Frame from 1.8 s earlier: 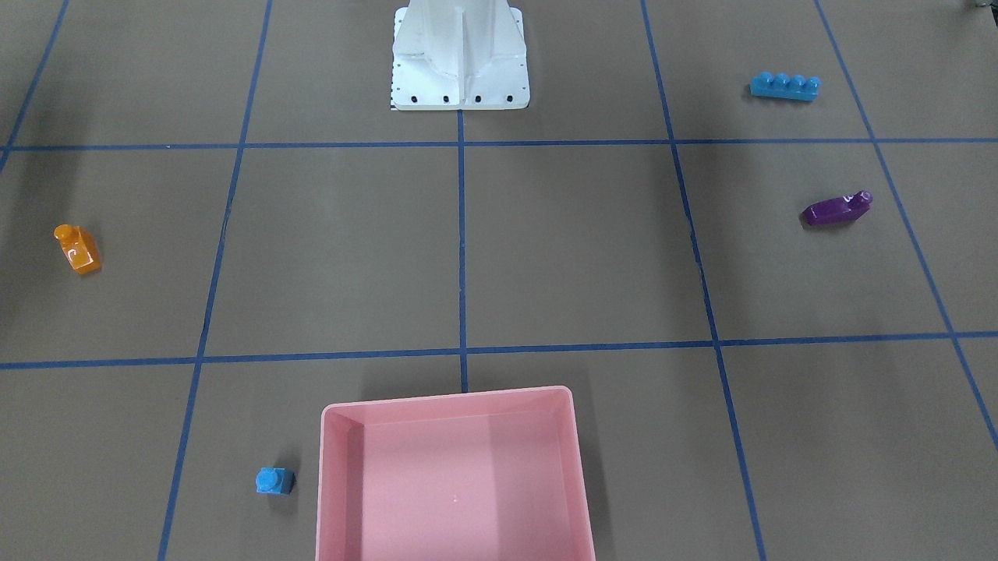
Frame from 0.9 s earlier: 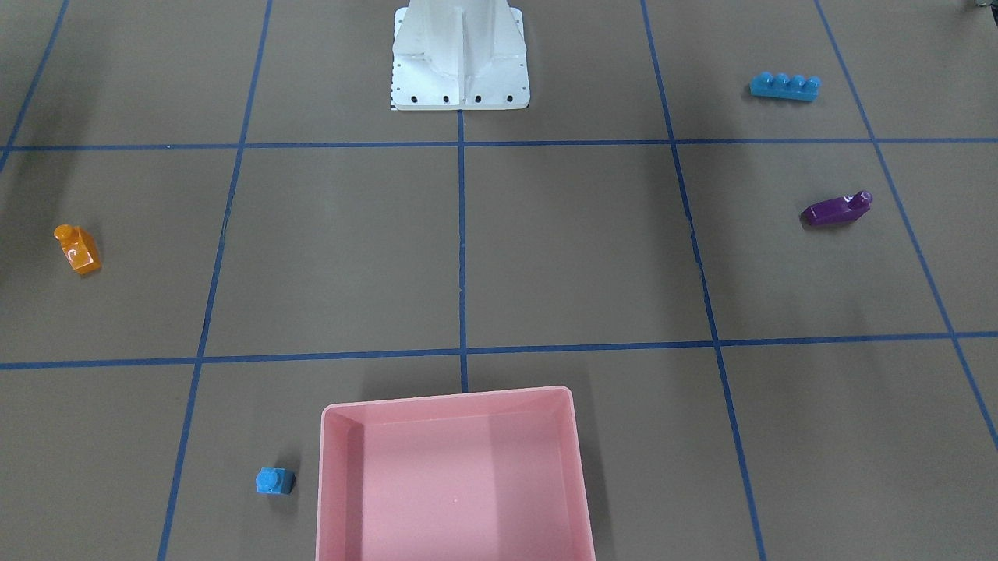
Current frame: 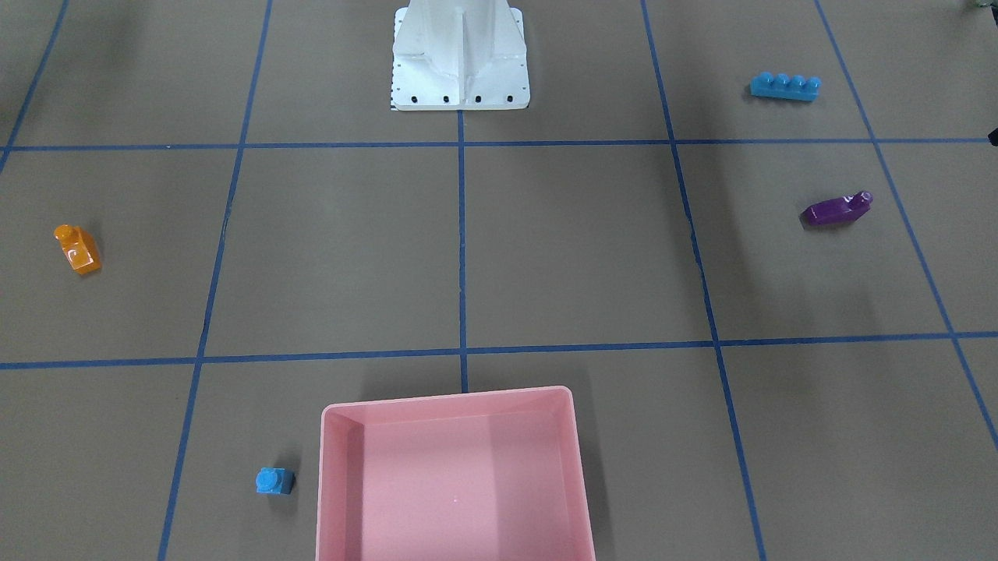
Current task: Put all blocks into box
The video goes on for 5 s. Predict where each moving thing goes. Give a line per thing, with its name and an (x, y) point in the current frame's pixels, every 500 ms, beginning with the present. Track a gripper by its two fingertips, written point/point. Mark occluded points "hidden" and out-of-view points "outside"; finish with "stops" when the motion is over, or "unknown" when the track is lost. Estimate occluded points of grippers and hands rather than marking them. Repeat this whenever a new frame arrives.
green block: hidden hidden hidden hidden hidden hidden hidden hidden (75, 367) (197, 401) (319, 436)
robot's left gripper: outside/(992, 142) outside/(991, 141) outside/(988, 140) outside/(987, 139) outside/(988, 140) outside/(984, 143) (960, 175)/(912, 160) (915, 206)/(863, 185) (915, 231)/(864, 201) (903, 229)/(857, 194) (861, 221)/(824, 185)
robot's right gripper: outside outside outside outside outside outside outside (20, 336)/outside (211, 422)/(188, 415) (367, 459)/(345, 446) (418, 474)/(398, 460)

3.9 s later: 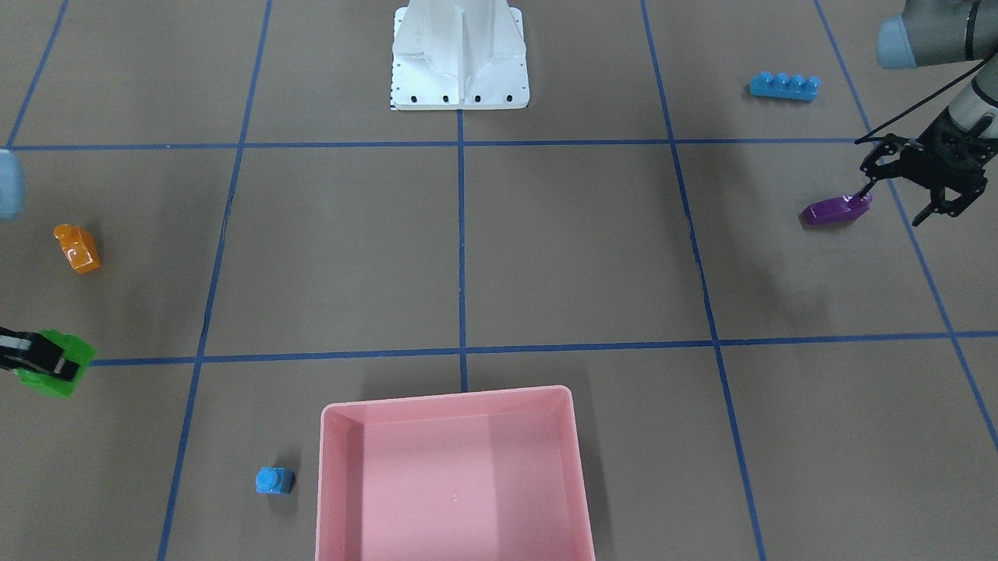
green block: (55, 362) (176, 396) (298, 430) (417, 463) (431, 481) (445, 499) (458, 516) stops
purple block: (836, 209) (836, 209) (836, 209) (835, 210) (809, 235) (783, 261) (749, 294) (608, 435) (566, 457) (526, 477) (508, 486)
robot's left gripper: (914, 231)/(864, 201) (908, 230)/(860, 197) (866, 222)/(828, 186) (859, 222)/(824, 187) (847, 215)/(832, 200) (803, 248)/(787, 236) (730, 305)/(710, 295) (618, 408)/(592, 403) (552, 465)/(524, 463) (544, 474)/(504, 471) (559, 472)/(486, 468)
robot's right gripper: (170, 411)/(147, 405) (352, 454)/(329, 442) (416, 473)/(395, 459) (426, 475)/(403, 460) (414, 502)/(360, 467) (232, 486)/(176, 459) (121, 404)/(63, 398) (94, 331)/(37, 338) (104, 279)/(50, 292) (118, 246)/(66, 261) (121, 233)/(78, 247)

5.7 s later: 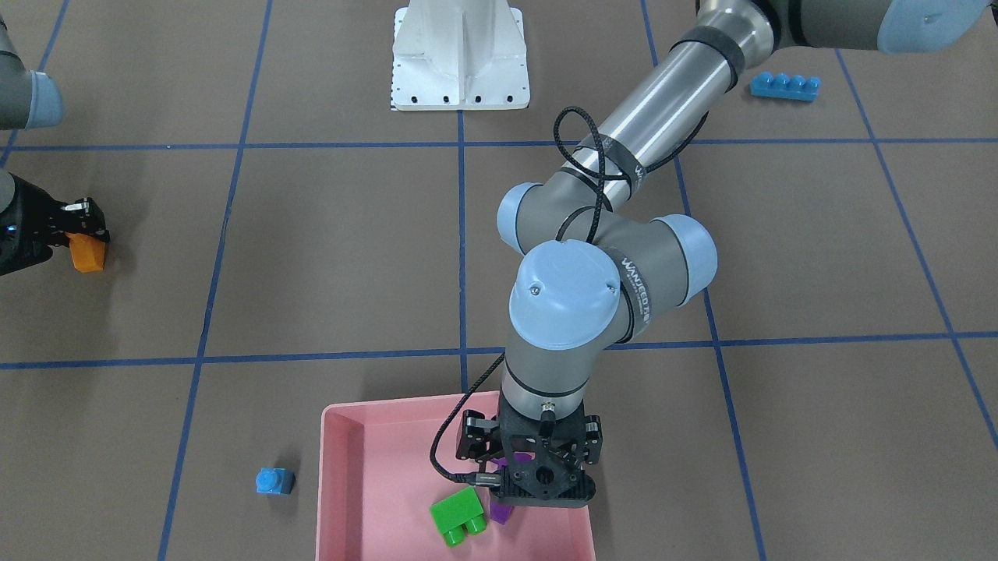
orange block: (84, 248) (91, 282) (109, 320) (223, 399) (337, 478) (403, 478) (444, 475) stops
robot's left gripper: (559, 472)/(486, 468) (558, 472)/(484, 468) (579, 434)/(507, 425) (671, 345)/(605, 327) (755, 247)/(695, 225) (804, 180)/(757, 150) (806, 133)/(781, 96) (809, 108)/(794, 73) (791, 99)/(780, 65) stops
robot's right gripper: (110, 236)/(82, 245) (98, 240)/(79, 246) (131, 309)/(106, 314) (264, 416)/(237, 416) (367, 464)/(340, 462) (410, 461)/(383, 457) (424, 467)/(366, 461) (402, 490)/(331, 481) (356, 508)/(283, 501) (320, 511)/(248, 505) (285, 522)/(213, 516)

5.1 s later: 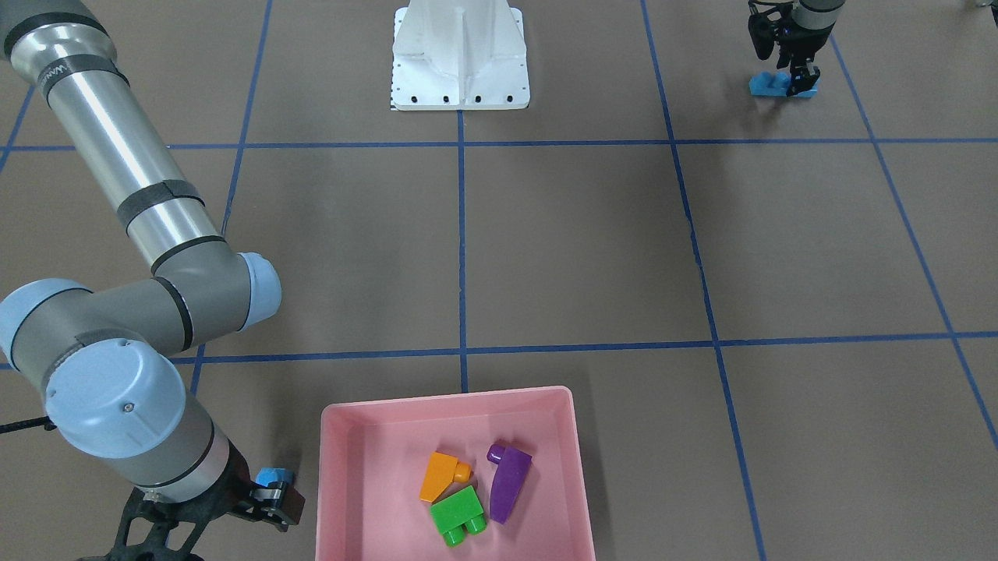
small blue block: (274, 480) (274, 480) (274, 480) (274, 480) (259, 493) (245, 506) (282, 529) (334, 511) (386, 493) (405, 485) (404, 484)
long blue block: (784, 86) (764, 77) (745, 85) (726, 97) (694, 148) (663, 199) (573, 338) (561, 415) (549, 491) (542, 518) (540, 517)
robot's left gripper: (788, 92)/(780, 69) (773, 83)/(767, 70) (742, 98)/(734, 84) (731, 105)/(723, 92) (690, 156)/(678, 143) (652, 240)/(634, 227) (553, 352)/(529, 344) (526, 451)/(499, 446) (562, 484)/(496, 477) (643, 422)/(577, 409) (829, 376)/(764, 357)
robot's right gripper: (282, 522)/(209, 516) (288, 513)/(218, 507) (291, 500)/(224, 495) (293, 486)/(237, 482) (285, 480)/(262, 478) (263, 519)/(237, 516) (323, 528)/(298, 521) (397, 484)/(371, 478) (405, 483)/(339, 471) (247, 471)/(180, 459) (44, 365)/outside

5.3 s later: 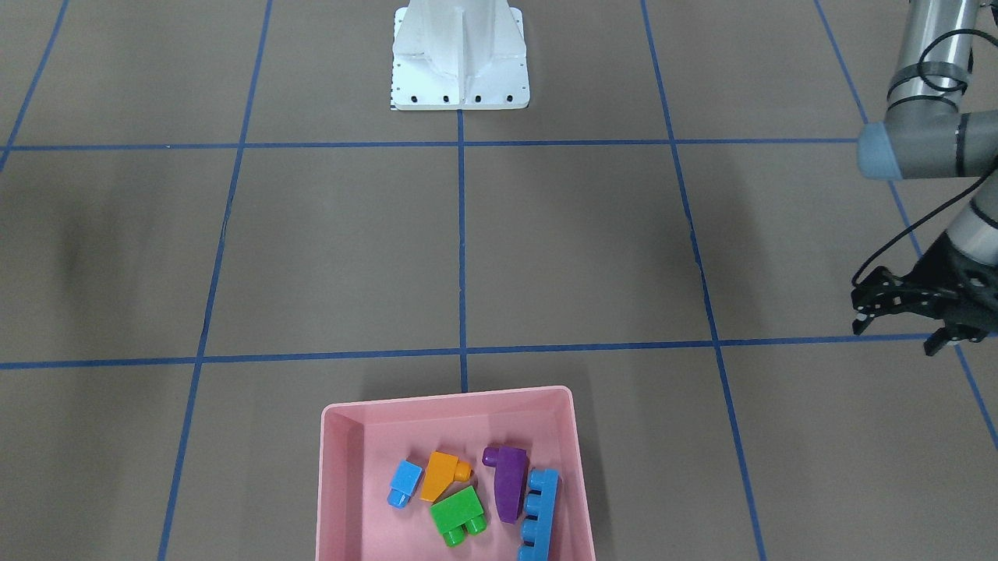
robot's left gripper: (926, 352)/(859, 332) outside/(987, 272) outside/(978, 205) outside/(987, 188) outside/(989, 190) outside/(988, 183) outside/(989, 184) outside/(990, 190) outside/(991, 193) stops

